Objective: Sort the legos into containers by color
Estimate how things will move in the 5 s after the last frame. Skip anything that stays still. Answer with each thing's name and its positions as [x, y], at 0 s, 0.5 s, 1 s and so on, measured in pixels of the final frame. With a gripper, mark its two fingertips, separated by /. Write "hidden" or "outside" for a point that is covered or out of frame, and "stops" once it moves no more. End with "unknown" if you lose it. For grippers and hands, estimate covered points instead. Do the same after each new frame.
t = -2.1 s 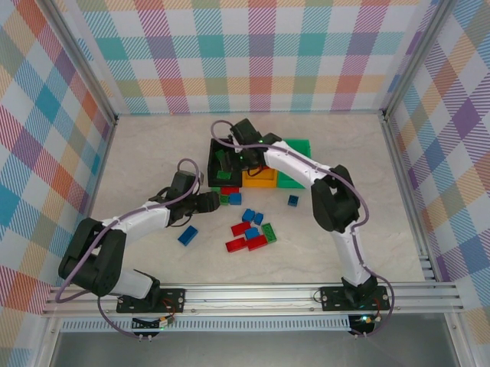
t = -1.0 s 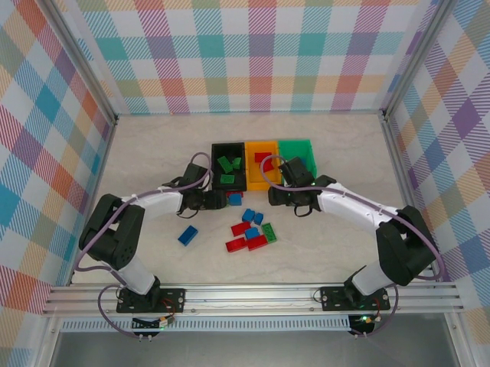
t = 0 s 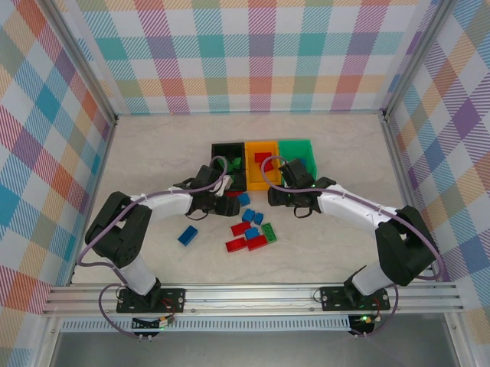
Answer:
black bin: [229, 167] [229, 167] [229, 167] [229, 167] [229, 167] [229, 167] [229, 167] [231, 162] [233, 155] stops
small green brick: hidden hidden hidden hidden hidden hidden [229, 160] [230, 154] [233, 147] stops
small green brick: hidden hidden hidden hidden hidden hidden [220, 194] [219, 187] [218, 178] hidden hidden
robot's left gripper: [222, 207]/[237, 209] [222, 206]/[239, 210] [222, 205]/[238, 210] [226, 207]/[232, 209] [224, 205]/[230, 207] [219, 166]/[225, 167] [206, 171]/[226, 173] [213, 184]/[223, 184] [215, 172]/[227, 170] [209, 179]/[224, 178] [212, 183]/[226, 183]
robot's right gripper: [273, 197]/[290, 196] [271, 196]/[288, 195] [271, 196]/[288, 195] [271, 198]/[289, 197] [273, 198]/[290, 198] [279, 203]/[297, 203] [284, 208]/[302, 207] [281, 209]/[299, 208] stops

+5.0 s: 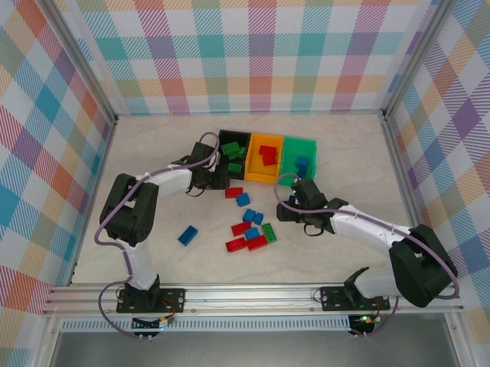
black bin: [233, 155] [234, 154] [232, 155] [227, 160] [225, 164] stops
orange bin: [264, 158] [264, 158] [263, 158] [261, 160] [259, 164] stops
small green brick: [233, 147] [234, 146] [233, 148] [228, 154] [226, 156] stops
robot's left gripper: [212, 183]/[226, 183] [215, 181]/[224, 181] [215, 183]/[221, 183] [210, 189]/[216, 190] [211, 201]/[217, 202] [206, 206]/[213, 207] [207, 188]/[214, 189] [208, 173]/[224, 174] [197, 192]/[213, 192] [195, 197]/[211, 196] [195, 198]/[211, 198]
robot's right gripper: [282, 211]/[300, 211] [282, 211]/[300, 211] [282, 212]/[300, 212] [280, 211]/[298, 211] [279, 211]/[297, 211] [279, 209]/[297, 210] [278, 210]/[296, 210] [279, 210]/[297, 210] [273, 223]/[290, 222] [262, 237]/[278, 233] [267, 233]/[277, 231]

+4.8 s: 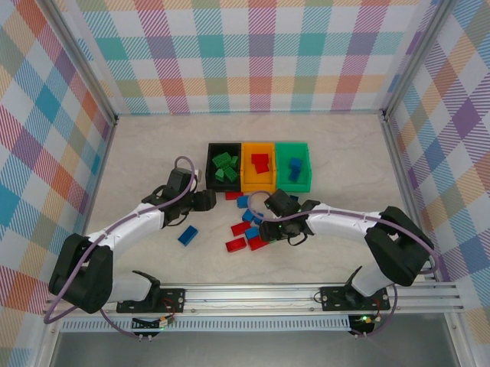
long green brick: [269, 234] hidden hidden hidden [219, 165] [217, 168] [217, 168] [217, 168] [217, 168] hidden hidden
long blue brick: [188, 236] [188, 236] [188, 236] [188, 236] [188, 236] [188, 236] [189, 236] [192, 232] [204, 220] hidden hidden
long red brick: [258, 242] [260, 237] [241, 224] [224, 217] [221, 214] stops
robot's left gripper: [195, 198]/[211, 197] [194, 200]/[211, 199] [188, 205]/[205, 204] [182, 214]/[199, 212] [180, 226]/[199, 222] [177, 231]/[199, 226] [177, 241]/[196, 237] [190, 238]/[198, 236] [208, 216]/[214, 215] [251, 176]/[257, 176] [286, 160]/[292, 160]
robot's right gripper: [264, 235]/[278, 232] [269, 232]/[277, 230] [258, 206]/[266, 205] [241, 194]/[250, 192] [218, 164]/[233, 162] [237, 184]/[253, 180] [253, 196]/[269, 191] [257, 198]/[273, 192] [269, 193]/[286, 189] [296, 187]/[313, 189] [299, 185]/[316, 189]

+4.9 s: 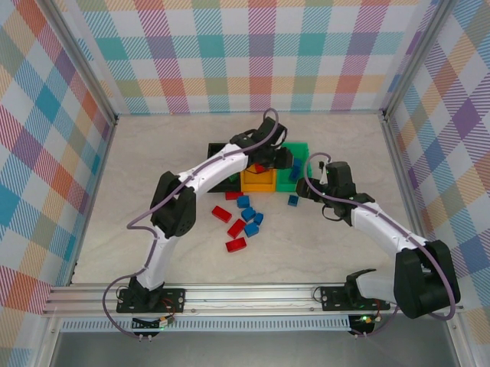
small blue brick: [292, 200] [292, 200] [292, 200] [292, 200] [292, 200] [295, 201] [293, 202] hidden hidden hidden [289, 161]
robot's left gripper: [283, 163]/[289, 163] [284, 163]/[297, 163] [260, 171]/[274, 171] [245, 182]/[259, 182] [239, 188]/[253, 188] [237, 188]/[251, 188] [237, 188]/[251, 188] [232, 191]/[247, 191] [226, 192]/[241, 191] [222, 198]/[237, 198] [221, 198]/[236, 198]
robot's right gripper: [300, 185]/[316, 188] [297, 186]/[313, 190] [292, 195]/[306, 200] [287, 196]/[301, 199] [287, 197]/[301, 199] [289, 196]/[299, 197] [288, 196]/[296, 197] [290, 192]/[296, 193] [292, 185]/[298, 186] [289, 152]/[297, 154] [284, 152]/[298, 154]

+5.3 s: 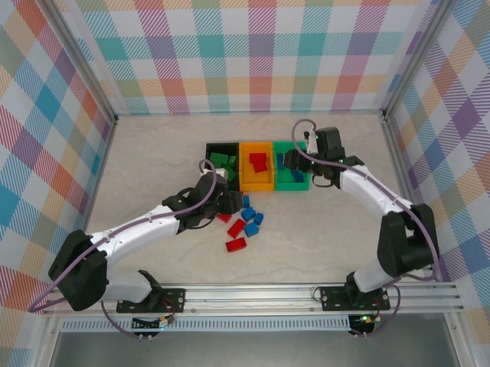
long red brick: [221, 214] [221, 214] hidden hidden hidden hidden hidden hidden [252, 179] stops
robot's left gripper: [223, 199]/[238, 199] [229, 207]/[244, 208] [208, 219]/[229, 220] [215, 220]/[233, 212] [215, 225]/[226, 217] [221, 201]/[226, 199] [258, 163]/[265, 163] [243, 172]/[262, 174] [232, 197]/[250, 202] [228, 222]/[243, 229] [228, 228]/[237, 233]
robot's right gripper: [286, 160]/[301, 161] [286, 193]/[301, 193] stops

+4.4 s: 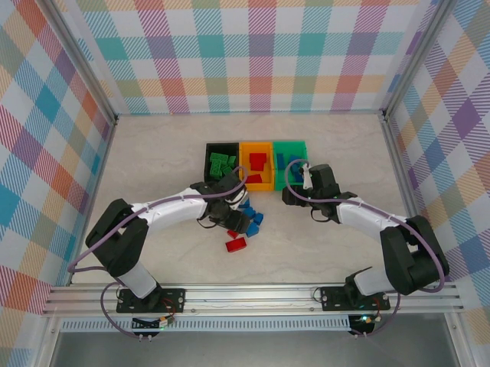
long red brick: [237, 228] hidden hidden hidden hidden hidden hidden [253, 173] stops
robot's left gripper: [227, 221]/[243, 228] [228, 226]/[240, 233] [230, 224]/[237, 227] [249, 185]/[256, 187] [245, 169]/[252, 171] [235, 162]/[251, 167] [234, 171]/[250, 174] [219, 203]/[236, 205] [207, 215]/[224, 218] [200, 232]/[216, 234] [210, 245]/[225, 250]

